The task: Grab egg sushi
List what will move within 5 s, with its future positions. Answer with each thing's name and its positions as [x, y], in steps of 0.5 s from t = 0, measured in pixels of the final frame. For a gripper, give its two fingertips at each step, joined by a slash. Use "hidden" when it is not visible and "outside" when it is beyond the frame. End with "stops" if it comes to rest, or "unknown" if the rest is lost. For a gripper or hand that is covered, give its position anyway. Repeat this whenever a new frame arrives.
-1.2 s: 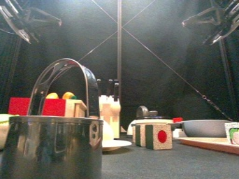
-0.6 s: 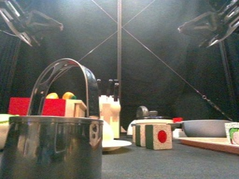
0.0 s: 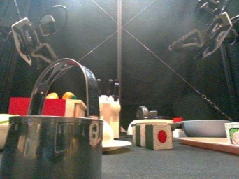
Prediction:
left gripper: [60, 64]/[40, 70] [61, 82]/[43, 84] [58, 105]/[41, 103] [52, 113]/[37, 110] [49, 117]/[34, 114] [50, 120]/[36, 117] [51, 121]/[38, 118] [52, 121]/[40, 118] [51, 120]/[40, 118] [51, 120]/[40, 118] [49, 122]/[40, 119]
right gripper: [169, 49]/[195, 59] [165, 52]/[192, 61] [165, 53]/[192, 62] [165, 54]/[192, 62] [164, 56]/[191, 64] [165, 58]/[192, 65] [165, 58]/[193, 66] [166, 59]/[193, 66] [166, 59]/[193, 67] [165, 60]/[193, 67] [165, 61]/[192, 69]

